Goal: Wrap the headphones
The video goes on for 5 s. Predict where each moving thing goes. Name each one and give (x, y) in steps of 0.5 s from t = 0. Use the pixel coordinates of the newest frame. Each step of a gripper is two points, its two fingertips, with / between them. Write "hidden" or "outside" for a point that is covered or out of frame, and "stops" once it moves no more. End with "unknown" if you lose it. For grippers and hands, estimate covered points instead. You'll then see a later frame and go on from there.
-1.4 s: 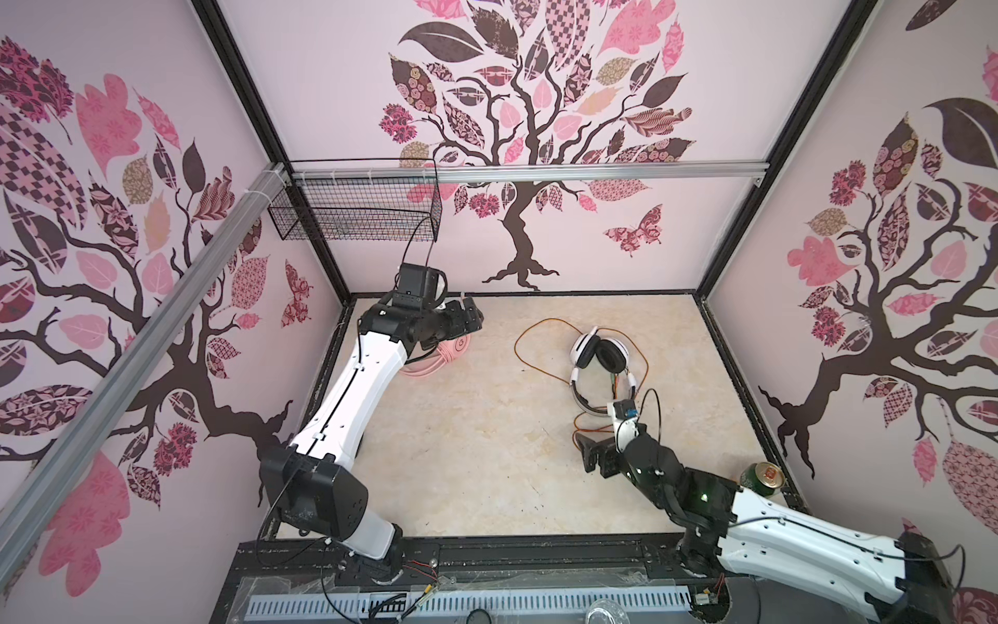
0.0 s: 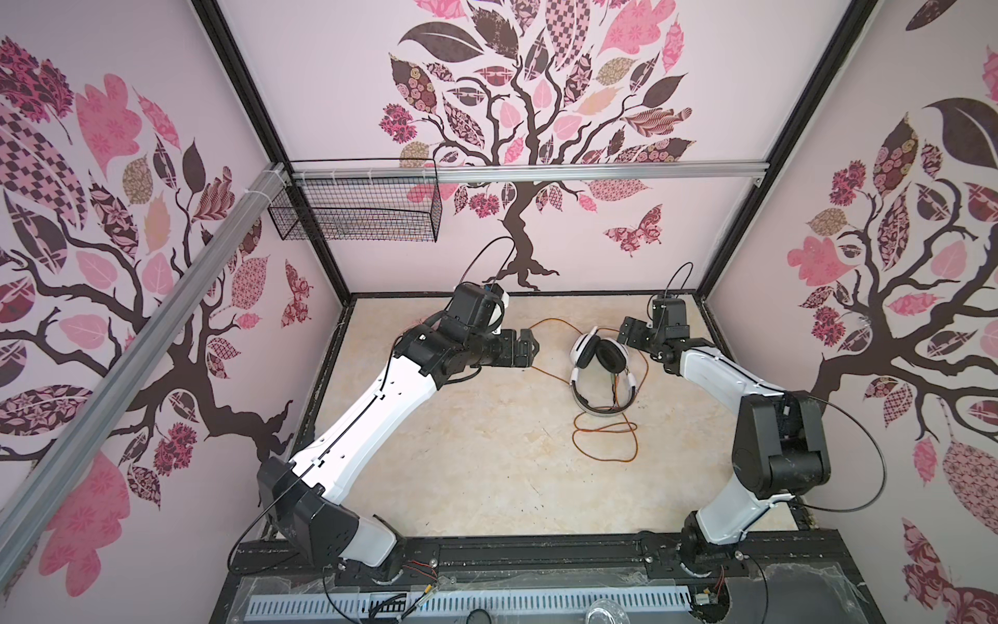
white and black headphones: (602, 368) (599, 369) (596, 370) (594, 371) (593, 370) (591, 369) (588, 370) stops
robot's right gripper: (622, 327)/(654, 337) (608, 346)/(635, 354) (550, 392)/(575, 398) (589, 335)/(622, 340) (587, 344)/(619, 337) (588, 341)/(611, 337) (590, 345)/(615, 342) (597, 358)/(625, 355) (599, 370)/(623, 373) (600, 362)/(620, 365) (615, 369)/(629, 373)

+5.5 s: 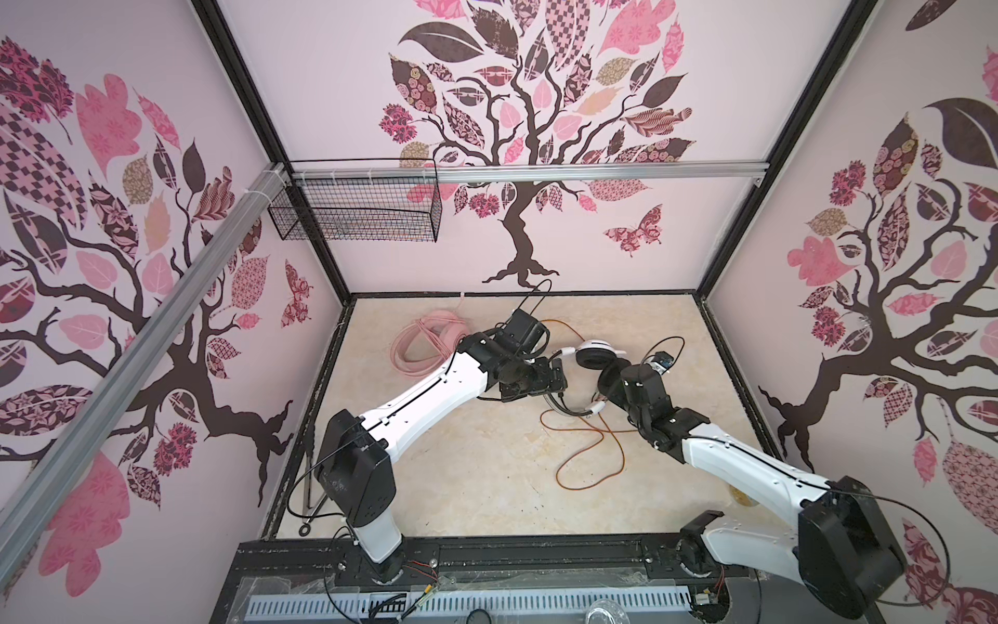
white and black headphones: (589, 376) (598, 374) (603, 371) (607, 369) (610, 370) (613, 371) (608, 377) (579, 379) (522, 371) (522, 403) (518, 413)
robot's left gripper: (528, 393)/(565, 385) (556, 422)/(587, 406) (555, 411)/(581, 396) (554, 394)/(584, 386) (551, 403)/(578, 397) (561, 401)/(578, 397) (575, 394)/(577, 393) (496, 394)/(497, 394) (473, 392)/(474, 391) (470, 422)/(471, 421) (461, 427)/(462, 427)
robot's right gripper: (616, 377)/(629, 385) (628, 378)/(640, 388) (630, 373)/(641, 382) (631, 374)/(642, 384) (634, 375)/(646, 385) (639, 377)/(650, 387) (643, 379)/(654, 389) (625, 374)/(652, 378) (598, 398)/(623, 396) (584, 421)/(598, 415) (566, 453)/(573, 444)

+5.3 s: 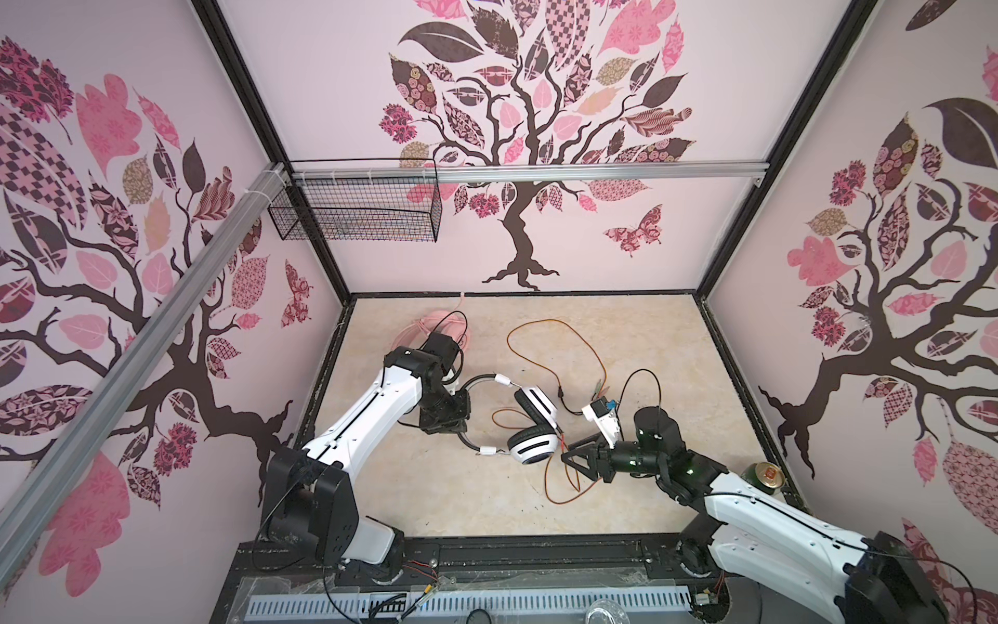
white and black headphones: (516, 420) (516, 419) (512, 417) (507, 412) (493, 405) (487, 381) (482, 355) (478, 341) (473, 341) (464, 347) (455, 353)
robot's left gripper: (464, 431)/(465, 430) (461, 431)/(463, 431) (454, 428)/(455, 427) (449, 422)/(451, 421) (435, 416)/(437, 416) (442, 408)/(443, 407) (433, 394)/(434, 393) (440, 389)/(441, 387) (442, 386)/(443, 384) (430, 384)/(431, 382) (400, 385)/(401, 384)
robot's right gripper: (561, 459)/(568, 450) (570, 445)/(571, 445) (585, 434)/(586, 433) (584, 431)/(585, 431) (575, 438)/(586, 432) (602, 415)/(618, 413) (595, 433)/(608, 434) (556, 422)/(567, 421) (544, 409)/(552, 410) (560, 414)/(561, 413) (585, 383)/(587, 383)

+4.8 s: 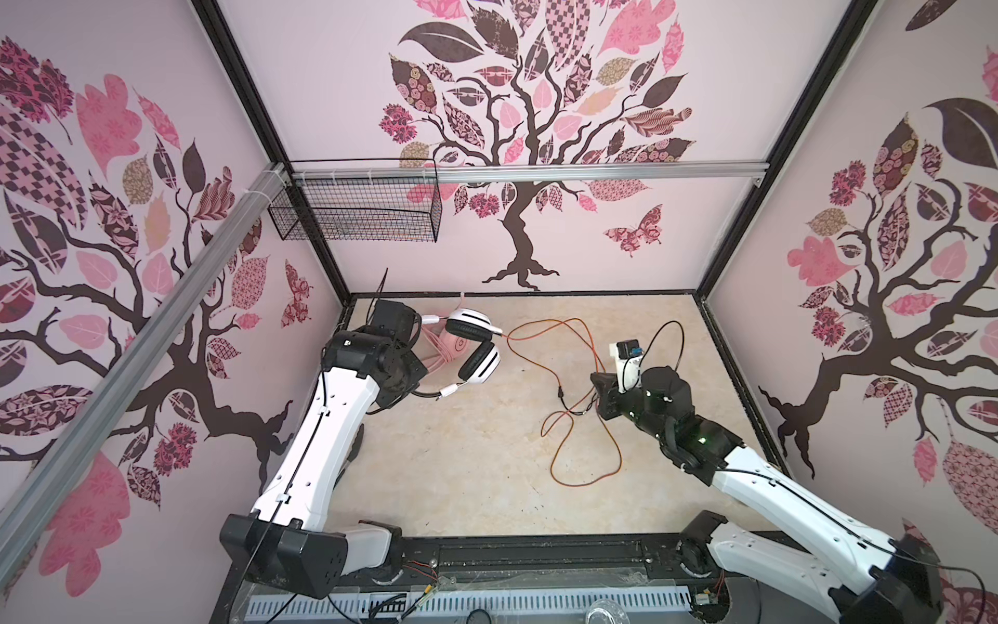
white and black headphones: (458, 351) (449, 355) (464, 368) (490, 392) (507, 409) (516, 419) (523, 424) (528, 431) (524, 430) (518, 417) (513, 410)
robot's left gripper: (407, 385)/(408, 384) (391, 383)/(393, 382) (401, 389)/(403, 388) (433, 398)/(434, 397) (452, 419)/(453, 419) (460, 422)/(461, 422) (466, 425)/(468, 425) (475, 430)/(476, 430) (468, 422)/(470, 422) (458, 411)/(460, 411) (456, 409)/(458, 409)
robot's right gripper: (590, 377)/(591, 377) (573, 399)/(575, 398) (571, 388)/(573, 386) (551, 370)/(552, 369) (540, 363)/(541, 362) (549, 326)/(551, 325) (539, 342)/(540, 341) (536, 353)/(537, 351) (548, 361)/(558, 351) (563, 375)/(583, 360) (554, 377)/(566, 366)

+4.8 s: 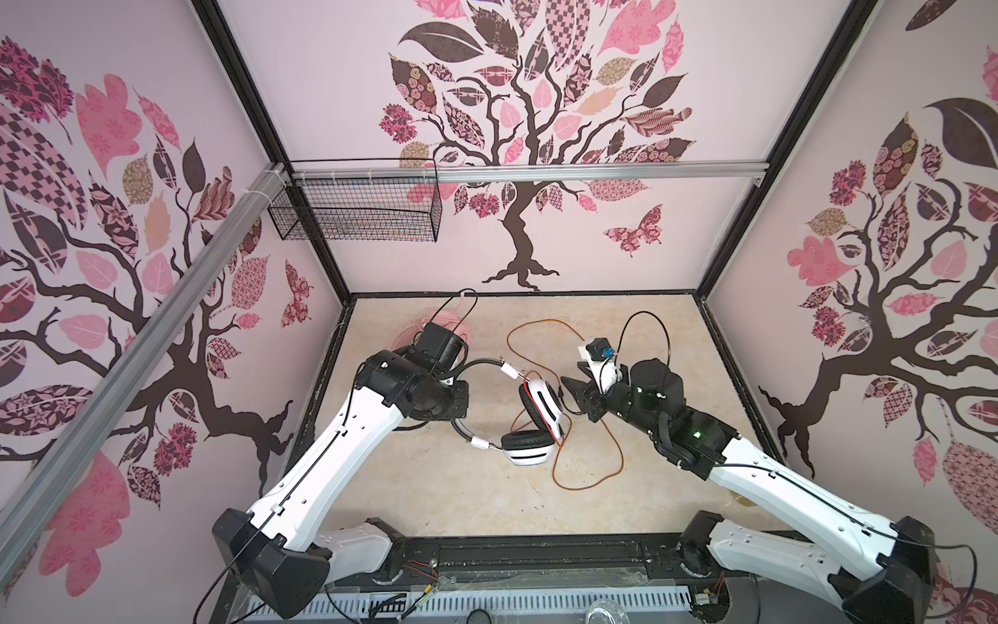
white and black headphones: (516, 413) (507, 404) (508, 401) (508, 401) (510, 400) (517, 399) (522, 394) stops
robot's left gripper: (457, 409)/(458, 409) (449, 408)/(451, 408) (450, 408)/(451, 407) (452, 409)/(453, 408) (460, 409)/(461, 409) (468, 407)/(470, 407) stops
robot's right gripper: (561, 379)/(577, 365) (544, 395)/(553, 385) (529, 415)/(537, 408) (507, 417)/(516, 409) (509, 398)/(524, 387) (506, 391)/(534, 367) (486, 420)/(508, 390) (478, 393)/(503, 363) (490, 380)/(516, 350) (512, 378)/(538, 350) (554, 362)/(579, 345)

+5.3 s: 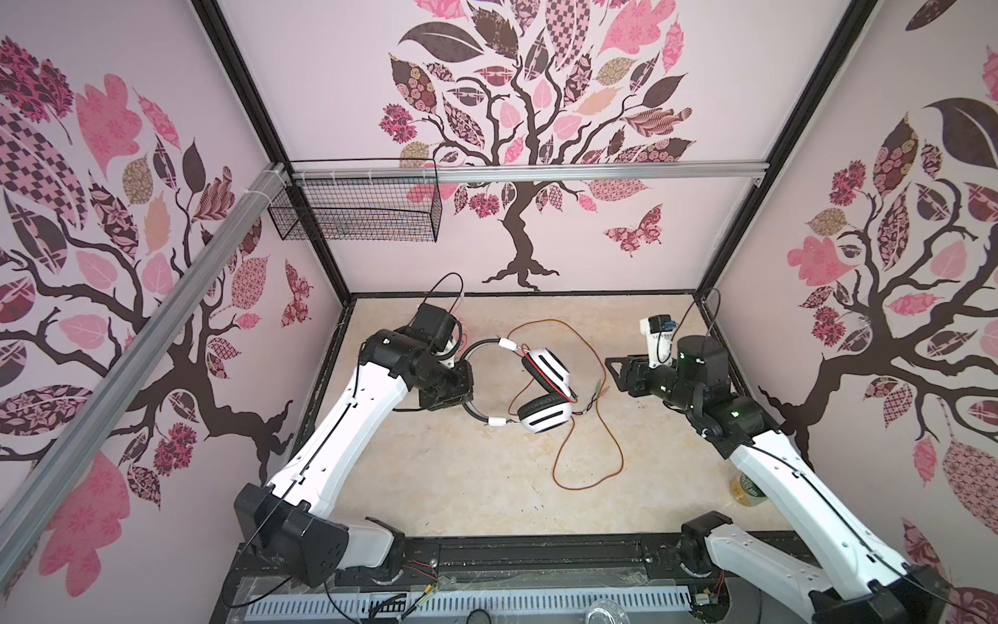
white and black headphones: (526, 387) (522, 366) (520, 340) (522, 314) (522, 314) (522, 314) (511, 314) (496, 315) (486, 314) stops
orange headphone cable: (569, 399) (568, 397) (566, 394) (563, 390) (562, 390) (560, 391) (556, 389) stops
robot's left gripper: (469, 398)/(471, 398) (465, 374)/(466, 373) (465, 372)/(466, 371) (469, 351)/(471, 350) (469, 352)/(470, 350) (469, 352)/(470, 351) (453, 356)/(454, 355) (440, 347)/(441, 346) (434, 345)/(435, 344) stops
robot's right gripper: (604, 362)/(625, 359) (533, 411)/(546, 404) (528, 409)/(543, 398) (532, 410)/(551, 398) (509, 398)/(523, 385) (506, 396)/(512, 388) (524, 436)/(525, 435) (552, 467)/(553, 466) (512, 430)/(528, 417) (502, 417)/(518, 403) (502, 413)/(518, 396)

